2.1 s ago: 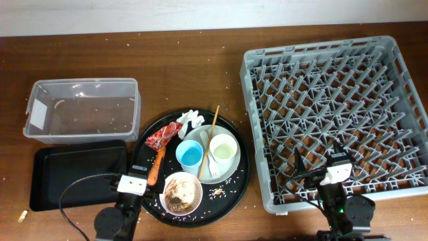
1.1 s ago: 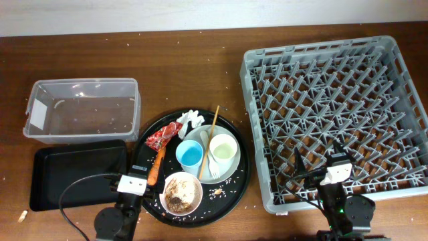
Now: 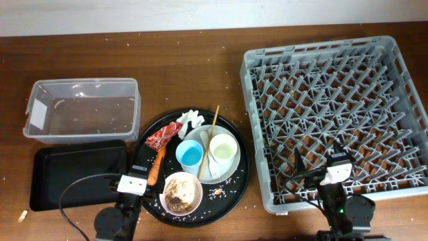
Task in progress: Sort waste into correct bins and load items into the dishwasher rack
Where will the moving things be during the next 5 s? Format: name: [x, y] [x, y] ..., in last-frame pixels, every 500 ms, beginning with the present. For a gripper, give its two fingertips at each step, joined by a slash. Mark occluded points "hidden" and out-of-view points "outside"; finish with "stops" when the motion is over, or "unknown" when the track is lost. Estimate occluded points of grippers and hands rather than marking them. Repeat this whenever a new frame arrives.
light blue cup: [190, 155] [190, 155] [190, 155] [195, 148] [205, 131] [207, 134] [297, 150] [368, 163] [354, 163] hidden [355, 162]
white cup: [223, 149] [223, 149] [223, 149] [223, 149] [223, 149] [223, 149] [223, 149] [223, 149] [224, 149] [218, 139] [211, 127]
robot's left gripper: [125, 149]/[161, 157] [137, 146]/[174, 167] [157, 142]/[189, 155] [179, 148]/[184, 148] [184, 113]/[184, 113] [206, 129]/[206, 129] [207, 117]/[206, 134] [189, 117]/[207, 125] [183, 125]/[208, 132] [213, 141]/[213, 141] [206, 119]/[206, 119]
robot's right gripper: [297, 148]/[333, 141] [290, 159]/[315, 145] [302, 151]/[337, 150] [300, 150]/[334, 152] [275, 146]/[297, 137] [221, 153]/[225, 134] [291, 132]/[308, 128] [363, 147]/[380, 159] [340, 143]/[373, 158] [339, 149]/[372, 162] [288, 166]/[308, 148]

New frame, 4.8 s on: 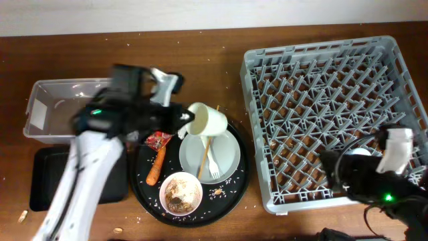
white cup: [207, 120] [216, 134] [275, 123] [314, 158] hidden [316, 163] hidden [316, 163] [316, 163] [316, 163] [319, 161]
wooden chopstick: [209, 143] [209, 143] [209, 143] [209, 143] [209, 143] [207, 143] [231, 141] [266, 131] [266, 136] [266, 139] [266, 139]
white plastic fork: [210, 155] [210, 155] [210, 155] [210, 155] [210, 155] [210, 155] [211, 155] [217, 152] [245, 138] [267, 129] [267, 129]
grey plate: [210, 155] [210, 155] [210, 155] [210, 155] [210, 155] [210, 155] [210, 155] [210, 155] [210, 155] [210, 155] [214, 162]
robot's left gripper: [197, 120]/[197, 120] [212, 124]/[212, 124] [211, 110]/[212, 132] [199, 109]/[213, 126] [146, 124]/[178, 122] [113, 140]/[150, 132] stops
robot's right gripper: [324, 153]/[355, 158] [239, 164]/[246, 136] [245, 147]/[257, 133] [320, 161]/[342, 171] [283, 146]/[306, 142] [206, 135]/[213, 135] [226, 111]/[226, 111] [218, 125]/[234, 118] [216, 148]/[217, 148] [235, 124]/[251, 119] [239, 169]/[239, 169]

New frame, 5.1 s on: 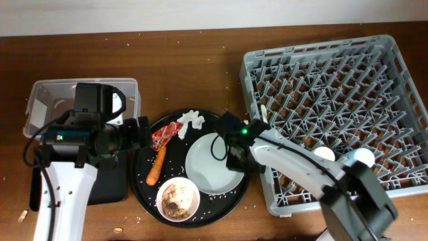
grey plate: [215, 164] [338, 74] [323, 88] stops
crumpled white napkin: [190, 123] [190, 123] [190, 123] [190, 123] [174, 123] [100, 122] stops
red wrapper: [163, 136] [163, 136] [163, 136] [163, 136] [163, 136] [163, 136] hidden [117, 119] stops
carrot: [156, 167] [156, 167] [156, 167] [156, 167] [156, 167] [156, 167] [156, 167] [156, 167] [158, 161] [110, 172] [100, 175]
robot's left gripper: [112, 140]/[149, 132] [112, 140]/[149, 132] [112, 140]/[149, 131] [153, 126]/[186, 126] [182, 108]/[182, 108] [154, 120]/[179, 123] [164, 120]/[164, 120] [149, 142]/[177, 142] [156, 165]/[163, 165] [95, 186]/[110, 164] [190, 195]/[201, 198]
robot's right gripper: [245, 167]/[245, 167] [362, 72]/[362, 72] [331, 75]/[358, 74] [377, 165]/outside stops

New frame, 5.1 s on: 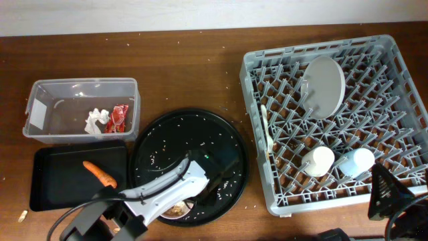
pink bowl: [173, 197] [137, 180] [80, 157] [70, 156] [182, 113] [282, 89] [270, 102] stops
rice and food scraps: [173, 199] [140, 191] [89, 185] [82, 184] stops
robot's left gripper: [191, 196]/[200, 198] [131, 147]/[131, 147] [80, 145]/[80, 145] [77, 154]/[77, 154] [188, 76]/[188, 76] [297, 95]/[306, 98] [143, 120]/[177, 113] [63, 136]/[105, 120] [63, 136]/[105, 120] [82, 163]/[121, 149] [97, 160]/[131, 148]
robot's right gripper: [375, 165]/[427, 171] [375, 165]/[427, 171] [375, 165]/[426, 171] [375, 165]/[426, 171] [375, 165]/[426, 172] [375, 165]/[426, 171] [375, 165]/[426, 171] [332, 134]/[371, 142] [309, 141]/[339, 147] stops

